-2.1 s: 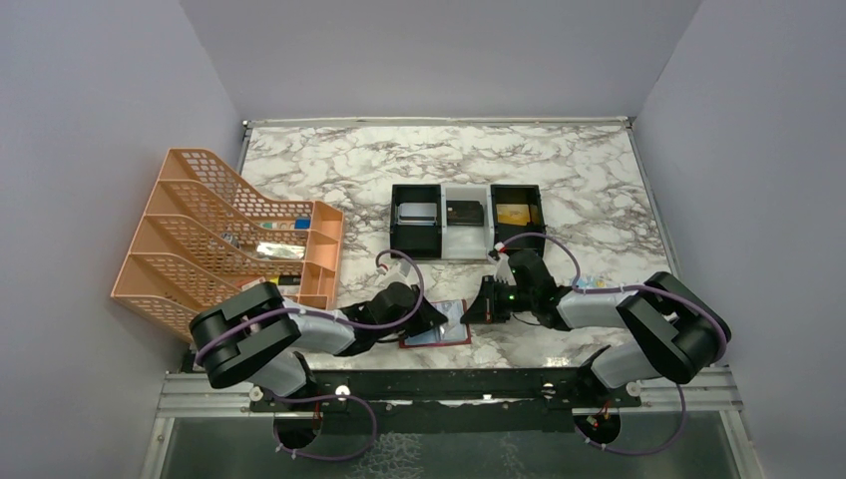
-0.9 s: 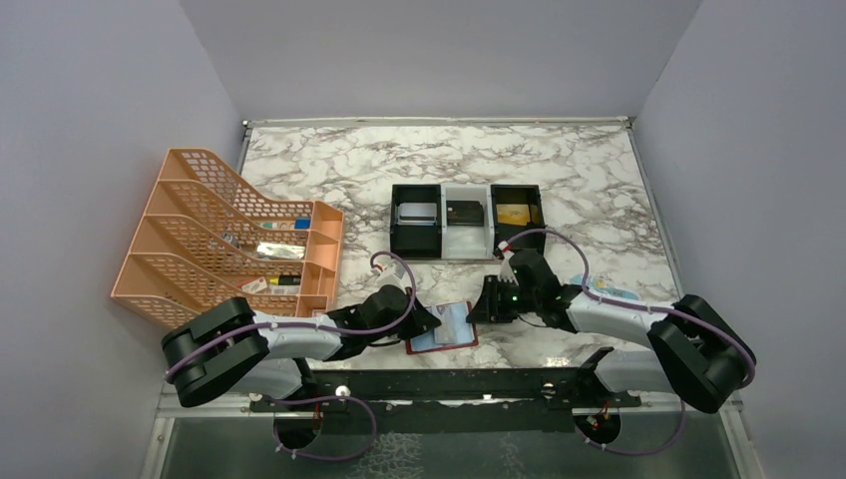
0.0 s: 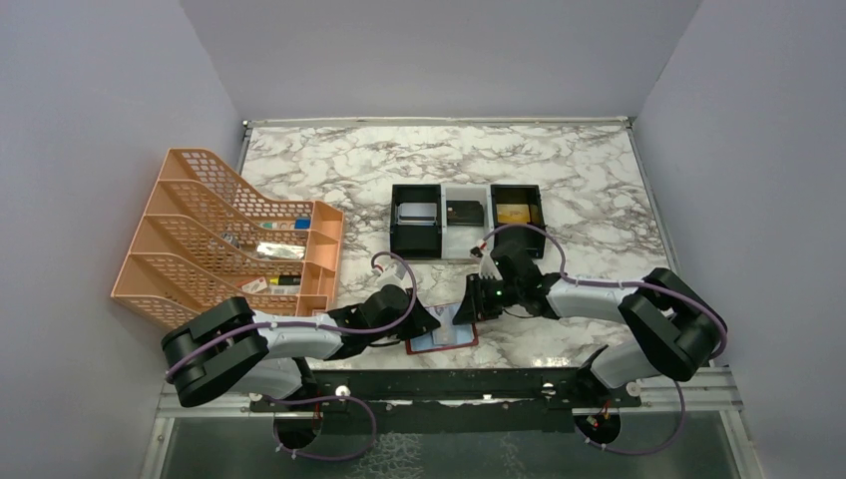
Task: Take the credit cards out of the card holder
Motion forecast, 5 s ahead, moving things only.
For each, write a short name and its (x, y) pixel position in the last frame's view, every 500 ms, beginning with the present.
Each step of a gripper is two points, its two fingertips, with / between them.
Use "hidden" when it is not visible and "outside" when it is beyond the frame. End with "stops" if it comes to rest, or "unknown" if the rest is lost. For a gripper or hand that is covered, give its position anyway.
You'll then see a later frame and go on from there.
silver credit card: (443, 324) (443, 324) (419, 315) (421, 295) (430, 295) (433, 289) (430, 259) (427, 212) hidden hidden hidden
robot's left gripper: (436, 325)/(439, 324) (443, 325)/(443, 325) (418, 317)/(418, 317) (423, 297)/(423, 297) (428, 299)/(428, 299) (429, 298)/(429, 298) (388, 280)/(415, 279) (337, 274)/(376, 269) (311, 271)/(351, 262) stops
robot's right gripper: (455, 321)/(458, 321) (456, 320)/(458, 320) (456, 298)/(470, 295) (448, 293)/(456, 288) (440, 298)/(441, 297) (438, 299)/(438, 299) (436, 264)/(436, 264) (428, 213)/(428, 213) (422, 208)/(422, 208) stops

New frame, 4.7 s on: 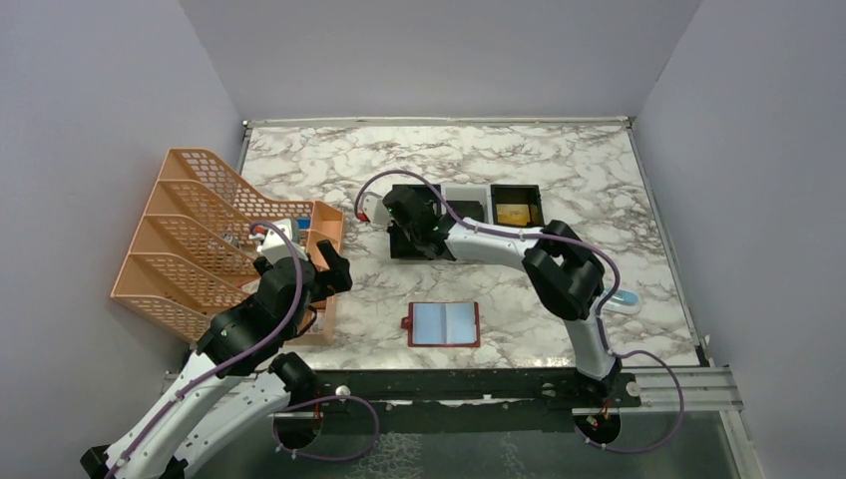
robot's left gripper: (308, 271)/(347, 261) (307, 271)/(347, 261) (307, 271)/(347, 261) (308, 271)/(347, 261) (321, 271)/(360, 265) (387, 304)/(412, 306) (407, 330)/(432, 335) (415, 327)/(436, 330) (414, 327)/(435, 329) (403, 327)/(422, 328) (411, 327)/(417, 328)
robot's right gripper: (417, 206)/(417, 206) (419, 209)/(419, 209) (421, 218)/(423, 208) (419, 220)/(423, 210) (439, 234)/(452, 227) (460, 307)/(466, 307) (465, 318)/(472, 318) (464, 321)/(472, 321) (455, 318)/(462, 318) stops

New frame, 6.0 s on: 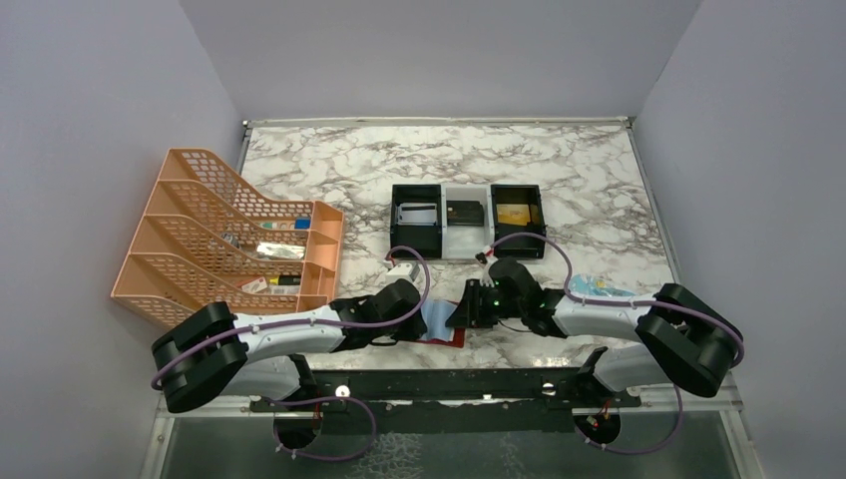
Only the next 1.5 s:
robot's left gripper: (422, 329)/(426, 329) (403, 316)/(437, 320) (338, 236)/(380, 231) (320, 234)/(363, 226)
robot's right gripper: (447, 324)/(452, 324) (465, 300)/(480, 302) (496, 225)/(532, 219) (496, 224)/(535, 214)

